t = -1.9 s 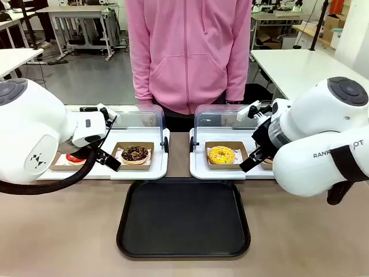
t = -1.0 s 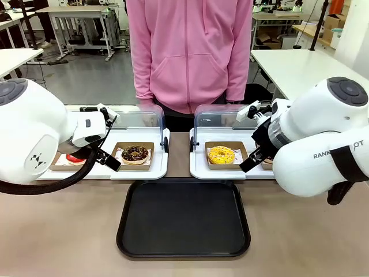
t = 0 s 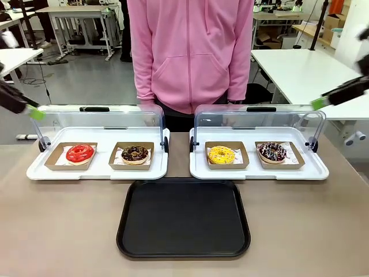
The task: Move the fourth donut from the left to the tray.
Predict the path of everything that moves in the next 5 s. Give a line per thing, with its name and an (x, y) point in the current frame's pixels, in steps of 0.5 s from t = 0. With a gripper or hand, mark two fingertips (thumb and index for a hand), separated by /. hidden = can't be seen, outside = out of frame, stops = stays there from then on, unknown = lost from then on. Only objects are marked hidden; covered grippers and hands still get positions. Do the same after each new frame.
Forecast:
robot's left gripper: (48, 122)/(43, 111) outside/(1, 104) outside stops
robot's right gripper: (320, 101)/(310, 107) (357, 104)/(357, 108) (359, 107)/(361, 112) stops

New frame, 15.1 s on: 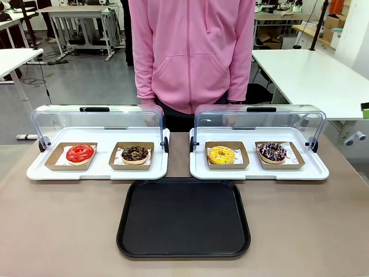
hand on the left: (156, 121)/(152, 126) (155, 121)/(151, 126) (154, 122)/(150, 127) (149, 122)/(145, 127) (143, 122)/(139, 127) (138, 123)/(134, 128) (139, 123)/(134, 129) (152, 123)/(147, 129) stops
hand on the right: (225, 121)/(228, 126) (224, 121)/(228, 126) (266, 87)/(262, 99) (275, 91)/(275, 104) (285, 94)/(287, 109) (286, 96)/(290, 110) (283, 96)/(289, 110) (286, 97)/(290, 110) (286, 97)/(290, 110) (283, 96)/(289, 110) (283, 95)/(289, 110)
robot's right gripper: (360, 109)/(362, 114) (360, 109)/(362, 114) (360, 109)/(362, 114) (360, 109)/(362, 114) (360, 109)/(362, 114) (360, 109)/(362, 114) (360, 109)/(362, 114) (350, 99)/(351, 106) (324, 94)/(328, 109) (301, 106)/(305, 125) (302, 106)/(306, 125)

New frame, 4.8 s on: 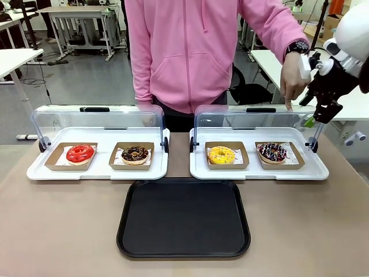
white-drizzled chocolate donut in cardboard box: (278, 155) (278, 155) (278, 155) (278, 155) (278, 155) (278, 155) (278, 155) (278, 154) (276, 153) (278, 151) (280, 145)
hand on the right: (283, 95)/(289, 110) (283, 95)/(289, 110) (283, 95)/(289, 110) (283, 95)/(289, 110) (283, 95)/(289, 110) (283, 95)/(289, 110) (283, 95)/(289, 110) (283, 95)/(289, 110) (277, 97)/(283, 111) (248, 109)/(252, 119) (224, 119)/(227, 126)
robot's right gripper: (301, 107)/(305, 126) (301, 116)/(305, 135) (294, 138)/(300, 159) (290, 148)/(296, 169) (290, 153)/(295, 175) (292, 155)/(296, 177) (293, 162)/(295, 173) (292, 164)/(293, 173) (292, 168)/(292, 168) (292, 168)/(292, 169) (295, 161)/(295, 161)

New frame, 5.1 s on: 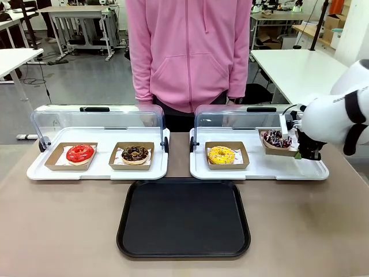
white-drizzled chocolate donut in cardboard box: (281, 142) (263, 144) (251, 147) (239, 150) (207, 169) (184, 188) (178, 201) (178, 206) (179, 208) stops
robot's right gripper: (296, 158)/(296, 159) (283, 159)/(283, 160) (264, 165)/(264, 166) (260, 166)/(260, 167) (221, 189)/(221, 189) (201, 208)/(201, 209) (196, 221)/(196, 221) (195, 231)/(195, 232) (195, 228)/(195, 240) (194, 223)/(195, 240) (201, 199)/(203, 229)

